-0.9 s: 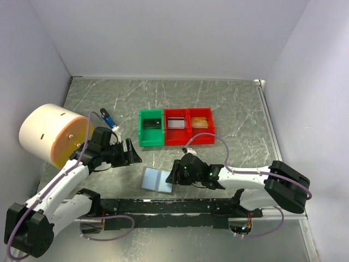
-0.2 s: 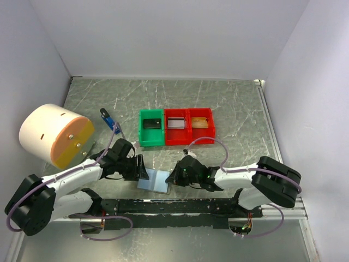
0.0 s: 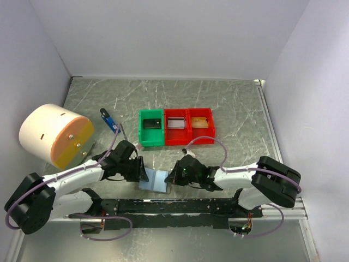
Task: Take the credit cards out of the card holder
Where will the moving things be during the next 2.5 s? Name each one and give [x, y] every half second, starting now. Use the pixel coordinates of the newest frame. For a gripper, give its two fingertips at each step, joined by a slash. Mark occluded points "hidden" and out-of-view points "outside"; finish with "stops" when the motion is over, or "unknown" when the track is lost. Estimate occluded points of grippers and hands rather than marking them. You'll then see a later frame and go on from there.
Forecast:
robot's left gripper: [143, 181]/[149, 180] [147, 179]/[147, 179] [152, 180]/[152, 180] [153, 179]/[153, 179] [137, 165]/[154, 164] [107, 132]/[128, 128]
robot's right gripper: [165, 180]/[166, 180] [163, 177]/[164, 177] [164, 175]/[164, 175] [160, 177]/[160, 177] [175, 158]/[185, 159] [193, 130]/[213, 127]

